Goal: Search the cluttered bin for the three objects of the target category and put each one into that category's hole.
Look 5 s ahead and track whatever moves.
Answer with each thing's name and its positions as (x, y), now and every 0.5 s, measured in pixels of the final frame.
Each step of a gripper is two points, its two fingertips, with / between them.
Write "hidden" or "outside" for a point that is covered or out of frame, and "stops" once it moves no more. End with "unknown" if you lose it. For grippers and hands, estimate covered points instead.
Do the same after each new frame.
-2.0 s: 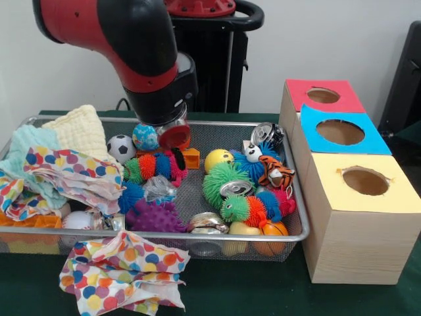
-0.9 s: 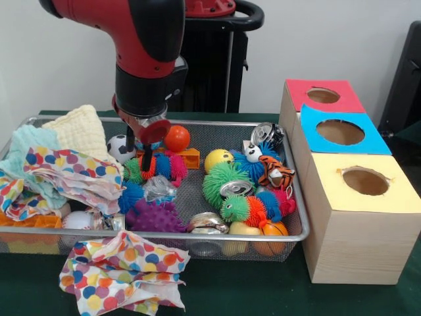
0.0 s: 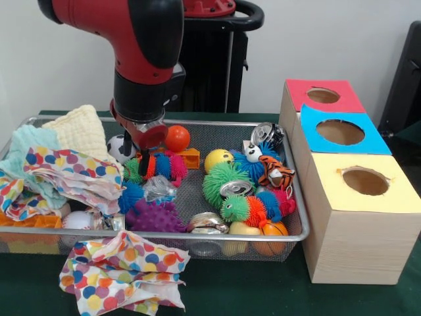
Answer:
crushed clear plastic bottle: (160, 190) (160, 190) (160, 190) (160, 190) (159, 190) (161, 187) (157, 183) (143, 178) (139, 176) stops
gripper: (137, 169)/(125, 154) (140, 170)/(128, 156) (152, 178)/(139, 165) (163, 182)/(150, 169) (171, 187)/(157, 174) (176, 189)/(162, 175) (171, 186)/(158, 172) (157, 180)/(145, 166) (153, 177)/(140, 163) (148, 173)/(136, 159) (150, 169)/(139, 154)

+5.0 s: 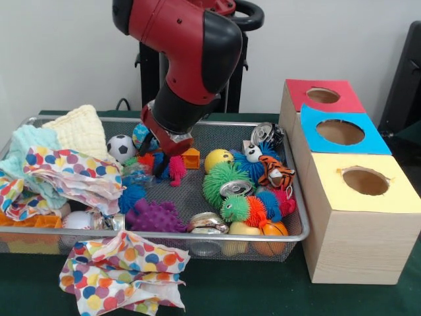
crushed clear plastic bottle: (137, 176) (131, 174) (120, 177) (109, 182) hidden hidden hidden hidden hidden hidden hidden
polka-dot wrapping paper: (76, 178) (76, 178) (71, 183) (68, 197) (84, 209) (84, 209) (81, 210) stops
cream cloth: (81, 144) (81, 144) (81, 145) (80, 149) (79, 156) (82, 157) stops
purple spiky toy: (155, 220) (155, 220) (156, 220) (160, 218) (166, 211) stops
crushed aluminum can: (107, 225) (107, 225) (110, 226) (119, 227) (137, 227) (140, 227) (137, 227) stops
gripper: (151, 169)/(139, 154) (140, 171)/(130, 155) (129, 179)/(120, 163) (108, 189)/(99, 173) (95, 191)/(86, 175) (101, 189)/(99, 185) (111, 178)/(111, 178) (137, 150)/(137, 150) (177, 106)/(177, 106) (123, 135)/(123, 135) (56, 146)/(56, 146)

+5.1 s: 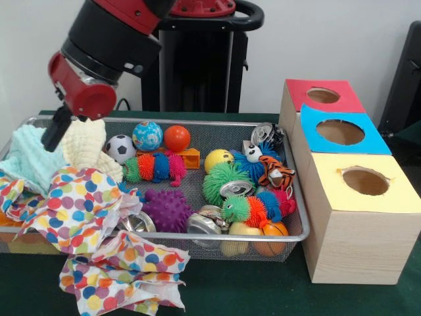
crushed clear plastic bottle: hidden hidden hidden hidden hidden hidden hidden hidden (94, 185) (107, 183) (116, 190)
polka-dot wrapping paper: (80, 209) (80, 209) (80, 209) (80, 209) (80, 209) (83, 209) (93, 210) (113, 205) (137, 196) (172, 180) (188, 164)
purple spiky toy: (166, 211) (166, 211) (166, 211) (166, 211) (166, 211) (166, 211) (167, 211) (170, 210) (174, 209) (195, 203) (193, 199)
crushed aluminum can: (136, 227) (136, 227) (136, 227) (136, 227) (136, 227) (136, 227) (136, 227) (141, 227) (149, 226) (171, 208) (167, 190)
crushed aluminum can: (208, 226) (208, 226) (208, 226) (208, 226) (208, 226) (208, 226) (208, 226) (208, 226) (209, 225) (216, 221) (213, 221)
blue spiky toy: (122, 199) (122, 199) (122, 199) (122, 199) (122, 199) (122, 199) hidden hidden (114, 200) (132, 188) (151, 175)
gripper: (43, 143)/(43, 143) outside outside outside (14, 175)/(14, 175) (35, 194)/(35, 194) (57, 208)/(57, 208) (78, 219)/(78, 219) (111, 216)/(111, 216) (158, 195)/(158, 195) (189, 173)/(189, 173)

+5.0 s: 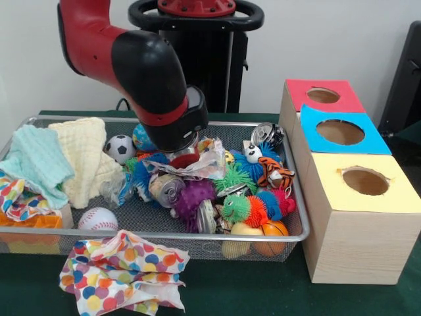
polka-dot wrapping paper: (188, 164) (197, 156) (200, 154) (196, 150) stops
purple spiky toy: (193, 199) (193, 195) (187, 194) stops
crushed aluminum can: (167, 190) (160, 187) (150, 201) stops
blue spiky toy: (151, 175) (149, 174) (145, 174) stops
gripper: (189, 173)/(189, 173) (193, 170)/(193, 170) (184, 157)/(184, 157) (154, 147)/(154, 147) (113, 143)/(113, 143) (98, 141)/(98, 141) (90, 146)/(81, 131) (75, 151)/(65, 135) (85, 164)/(73, 148) (115, 179)/(98, 167) (123, 187)/(99, 181)

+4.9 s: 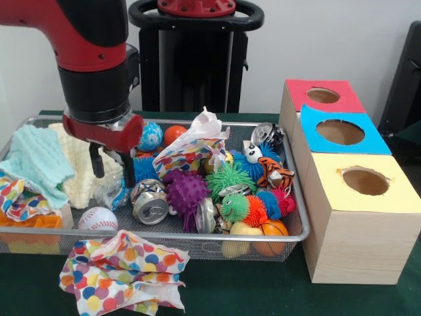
crushed clear plastic bottle: (112, 192) (111, 190) (115, 188) (113, 184) (114, 182) (112, 178) (112, 170) stops
gripper: (123, 186)/(99, 179) (125, 193)/(101, 190) (129, 198)/(106, 195) (123, 202)/(100, 199) (124, 201)/(101, 198) (120, 196)/(97, 193) (121, 184)/(100, 181) (121, 188)/(100, 184) (121, 189)/(100, 185) (112, 192)/(107, 191) (109, 193)/(109, 193)

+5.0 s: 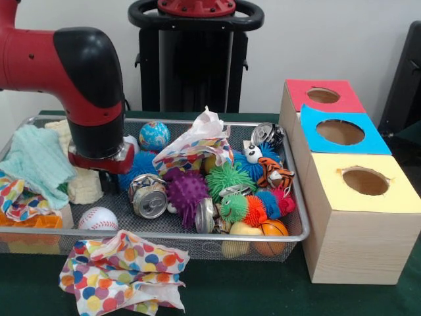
cream cloth: (82, 159) (83, 159) (84, 159) (84, 159) (84, 159) (84, 159) (84, 159) (85, 158) (88, 157) (91, 155) (91, 155)
gripper: (109, 193)/(109, 193) (99, 183)/(99, 183) (86, 152)/(86, 152) (90, 146)/(90, 146) (106, 146)/(85, 143) (110, 148)/(88, 145) (110, 149)/(90, 146) (113, 151)/(93, 149) (132, 146)/(112, 145) (144, 139)/(123, 139) (136, 134)/(113, 134)

